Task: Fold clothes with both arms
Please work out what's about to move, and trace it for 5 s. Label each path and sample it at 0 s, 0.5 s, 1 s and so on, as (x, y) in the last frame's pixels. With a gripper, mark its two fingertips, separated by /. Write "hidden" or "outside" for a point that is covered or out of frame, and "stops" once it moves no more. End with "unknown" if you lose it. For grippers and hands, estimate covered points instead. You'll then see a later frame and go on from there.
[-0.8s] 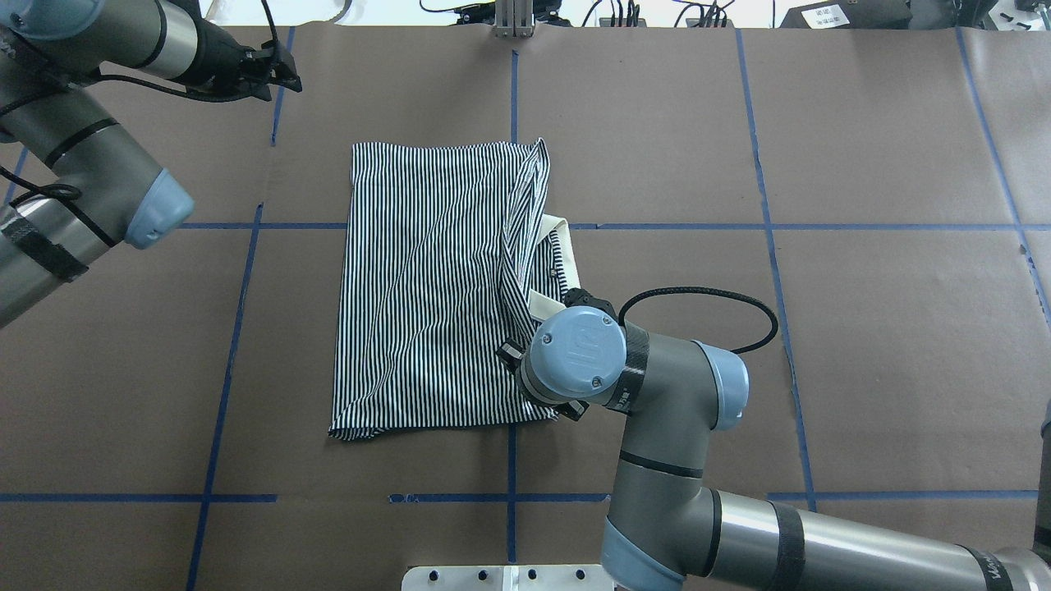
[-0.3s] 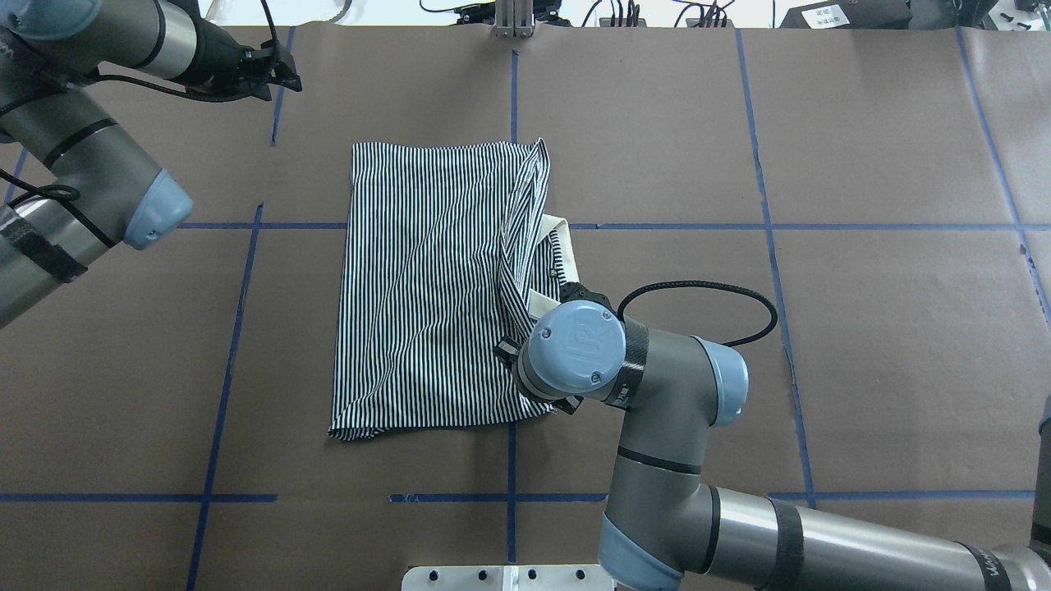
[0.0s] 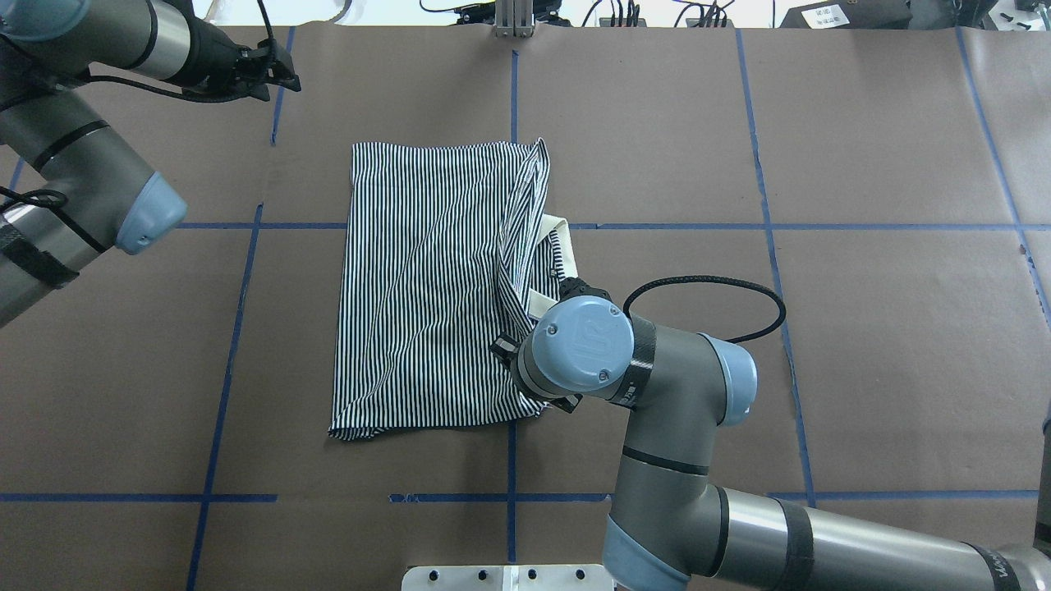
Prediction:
black and white striped shirt: (447, 287) (447, 287) (447, 287) (447, 287) (447, 287) (447, 287) (446, 287) (446, 287) (446, 289) (451, 299) (457, 307)
robot's left gripper: (270, 94)/(300, 85) (265, 102)/(296, 92) (264, 107)/(296, 96) (265, 108)/(296, 97) (265, 107)/(297, 97) (266, 107)/(297, 97) (266, 108)/(297, 97) (268, 110)/(300, 99) (284, 149)/(316, 135) (305, 252)/(341, 233) (332, 360)/(368, 339)
robot's right gripper: (525, 380)/(526, 380) (528, 380)/(529, 381) (520, 370)/(545, 390) (519, 365)/(556, 394) (521, 368)/(555, 395) (526, 374)/(549, 393) (525, 378)/(540, 389) (518, 378)/(521, 380) (518, 377)/(520, 379) (533, 388)/(535, 389) (538, 399)/(541, 400)

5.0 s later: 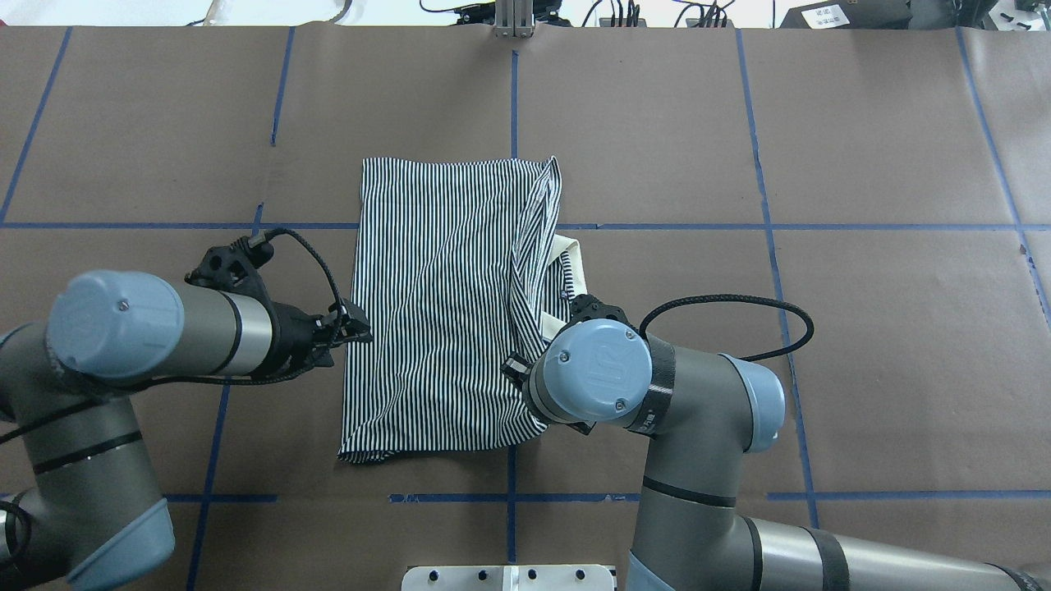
black and white striped shirt: (457, 307) (458, 311) (458, 312) (458, 312) (459, 314) (472, 333) (480, 289) (475, 259) (477, 249) stops
robot's left gripper: (331, 353)/(367, 331) (342, 422)/(378, 401) (340, 455)/(374, 437) (339, 461)/(370, 445) (357, 455)/(358, 454) (359, 454)/(360, 453) (366, 305)/(367, 304) (363, 192)/(364, 191) (360, 165)/(373, 159) (357, 127)/(377, 120) (405, 129)/(408, 127)
robot's right gripper: (538, 398)/(540, 400) (544, 401)/(546, 403) (544, 401)/(546, 403) (544, 401)/(546, 403) (544, 401)/(546, 403) (556, 415)/(558, 417) (566, 327)/(568, 328) (543, 225)/(545, 226) (549, 183)/(553, 186) (539, 121)/(572, 155) (541, 87)/(585, 128)

